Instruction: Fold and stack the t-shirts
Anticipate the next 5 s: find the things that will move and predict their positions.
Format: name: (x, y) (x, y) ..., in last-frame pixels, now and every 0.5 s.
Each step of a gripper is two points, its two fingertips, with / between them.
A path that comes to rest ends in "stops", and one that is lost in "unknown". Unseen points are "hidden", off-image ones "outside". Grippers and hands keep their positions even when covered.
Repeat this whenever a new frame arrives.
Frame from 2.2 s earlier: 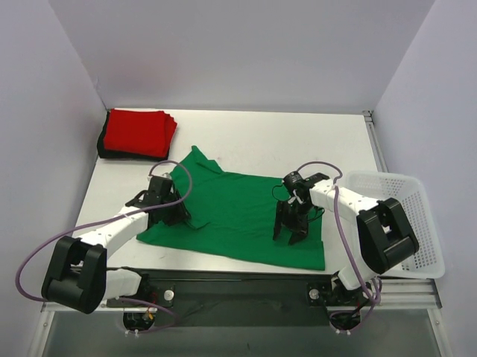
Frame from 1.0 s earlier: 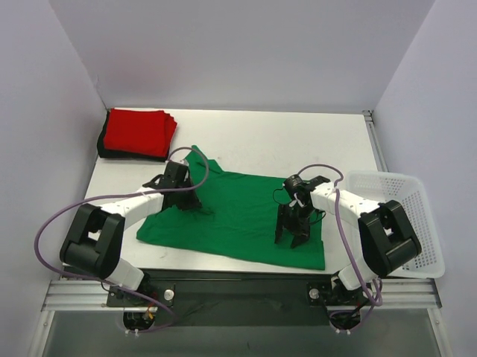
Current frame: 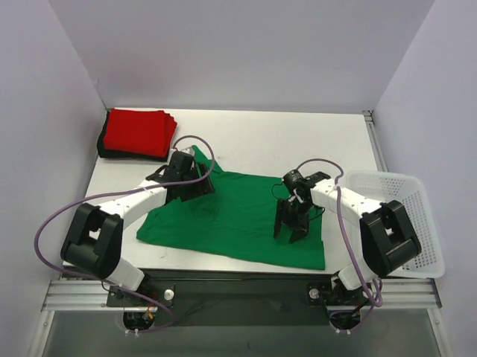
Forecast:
robot's left gripper: (198, 195)/(214, 190) (187, 206)/(205, 199) (179, 217)/(197, 209) (177, 223)/(195, 213) (176, 216)/(194, 206) (175, 207)/(193, 198) (168, 208)/(186, 198) (167, 207)/(185, 198) (172, 165)/(184, 160) (174, 160)/(183, 156) (175, 158)/(182, 155)
robot's right gripper: (275, 237)/(290, 241) (274, 223)/(289, 226) (277, 230)/(292, 232) (277, 231)/(292, 233) (279, 211)/(294, 215) (306, 184)/(317, 187) (310, 181)/(319, 183) (309, 181)/(314, 183) stops

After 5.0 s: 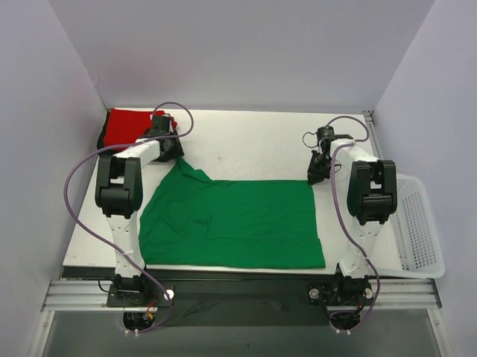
green t-shirt: (228, 221) (228, 221) (228, 219) (228, 208) (229, 212) (228, 219) stops
robot's left gripper: (175, 157)/(182, 155) (177, 157)/(179, 156) (178, 154)/(178, 154) (180, 137)/(180, 137) (173, 155)/(173, 155) (166, 176)/(166, 176) (162, 185)/(162, 185) (164, 196)/(164, 196) (165, 207)/(165, 207) (166, 210)/(166, 210) (161, 208)/(161, 208)
robot's right gripper: (309, 183)/(312, 184) (309, 184)/(311, 184) (309, 185)/(311, 185) (312, 167)/(314, 168) (311, 181)/(314, 181) (315, 191)/(317, 192) (319, 203)/(321, 204) (320, 211)/(322, 212) (314, 214)/(325, 217) (280, 211)/(289, 211) (199, 219)/(209, 216)

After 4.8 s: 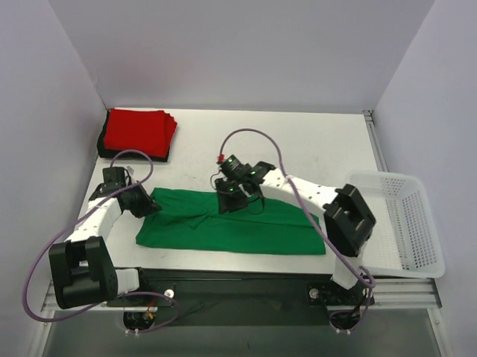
green t-shirt: (229, 222) (229, 222) (228, 222) (226, 222) (226, 222) (226, 222) (226, 223) (226, 223) (226, 223) (231, 218) (242, 214)
robot's left gripper: (160, 208)/(160, 208) (159, 207)/(159, 207) (160, 208)/(160, 208) (160, 208)/(160, 208) (156, 208)/(156, 208) (157, 220)/(157, 220) (157, 235)/(162, 231) (155, 229)/(168, 218) (173, 214)/(185, 204) (185, 204)/(198, 198) (201, 181)/(215, 177)
robot's right gripper: (221, 213)/(230, 211) (192, 229)/(203, 226) (189, 228)/(199, 225) (192, 226)/(195, 225) (192, 224)/(195, 223) (201, 229)/(204, 228) (204, 233)/(209, 232) (212, 225)/(223, 223) (259, 202)/(271, 204) (272, 215)/(283, 218) (277, 225)/(289, 229)

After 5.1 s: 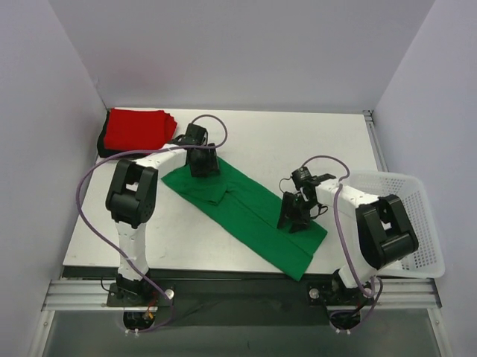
green t-shirt: (244, 213) (250, 213) (244, 205) (236, 202) stops
robot's left gripper: (206, 176)/(219, 173) (226, 161)/(239, 161) (236, 153)/(247, 153) (237, 152)/(249, 152) (233, 132)/(248, 131) (212, 196)/(227, 197) (198, 229)/(214, 230) (192, 260)/(208, 259) (199, 268)/(210, 267) (204, 270)/(211, 269) (208, 273)/(208, 273)
robot's right gripper: (278, 227)/(290, 231) (266, 238)/(279, 241) (246, 237)/(259, 240) (231, 237)/(244, 239) (257, 250)/(269, 251) (266, 267)/(277, 268) (263, 269)/(273, 269) (267, 271)/(270, 271) stops

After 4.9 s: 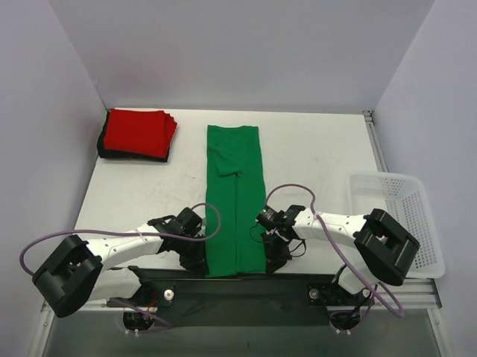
green t-shirt: (236, 202) (237, 204) (237, 198) (237, 186) (237, 175) (235, 168) stops
robot's left gripper: (207, 273)/(208, 272) (209, 273)/(209, 273) (213, 250)/(213, 250) (214, 224)/(214, 224) (218, 184)/(218, 184) (215, 170)/(215, 170) (203, 171)/(213, 162) (202, 184)/(213, 177) (197, 203)/(208, 198) (198, 210)/(208, 205) (200, 209)/(209, 204)
robot's right gripper: (267, 272)/(270, 272) (268, 275)/(271, 275) (268, 255)/(271, 255) (262, 222)/(265, 222) (260, 180)/(263, 180) (259, 173)/(262, 174) (251, 159)/(266, 165) (261, 178)/(272, 182) (259, 203)/(268, 206) (260, 203)/(268, 206) (262, 205)/(266, 206)

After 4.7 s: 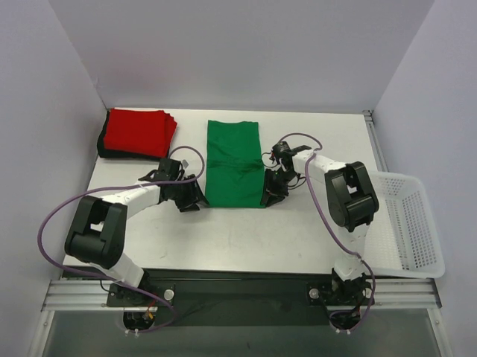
green t-shirt: (235, 166) (235, 166) (235, 166) (236, 169) (238, 182) (239, 197) (239, 218) (241, 220) (242, 212) (240, 205) (240, 204)
robot's left gripper: (199, 208)/(208, 204) (202, 208)/(210, 204) (208, 207)/(208, 207) (205, 206)/(205, 206) (203, 208)/(203, 208) (197, 223)/(197, 223) (196, 232)/(196, 232) (206, 214)/(206, 214) (206, 192)/(206, 192) (207, 186)/(207, 186) (194, 183)/(207, 174)
robot's right gripper: (261, 204)/(267, 206) (262, 205)/(266, 206) (263, 206)/(265, 206) (264, 208)/(266, 209) (266, 211)/(268, 212) (272, 225)/(275, 225) (278, 238)/(281, 239) (278, 216)/(281, 216) (273, 186)/(276, 187) (266, 179)/(269, 180) (260, 169)/(277, 175)

